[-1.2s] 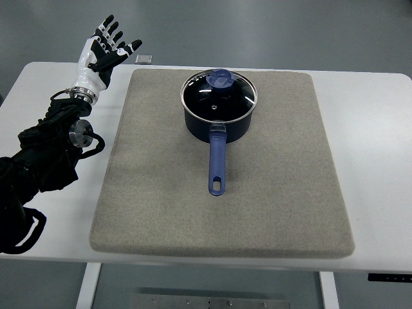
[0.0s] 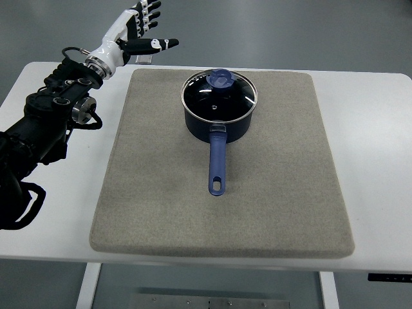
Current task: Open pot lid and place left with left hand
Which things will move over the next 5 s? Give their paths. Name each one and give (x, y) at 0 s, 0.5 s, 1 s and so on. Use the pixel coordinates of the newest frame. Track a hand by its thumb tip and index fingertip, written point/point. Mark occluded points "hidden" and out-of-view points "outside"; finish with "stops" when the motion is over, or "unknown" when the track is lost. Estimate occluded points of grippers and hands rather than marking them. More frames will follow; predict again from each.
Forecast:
glass lid with blue knob: (219, 96) (219, 96) (219, 96) (219, 96) (218, 95) (219, 95) (219, 95) (218, 95) (215, 90) (204, 68) (149, 67)
left robot hand: (177, 42)/(157, 0) (201, 67)/(215, 17) (206, 89)/(246, 44) (200, 99)/(246, 68) (208, 96)/(249, 70) (208, 97)/(244, 75) (206, 94)/(240, 75) (205, 92)/(236, 75) (204, 86)/(230, 69) (195, 64)/(217, 48) (142, 64)/(158, 48)

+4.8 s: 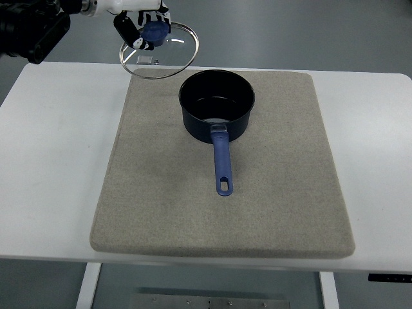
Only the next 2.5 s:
glass lid with blue knob: (159, 50) (137, 88) (148, 112) stops
left robot hand: (151, 48)/(169, 31) (130, 86)/(145, 69) (148, 111)/(168, 83) (155, 73)/(153, 20) (135, 42)/(114, 5) (118, 41)/(93, 14)

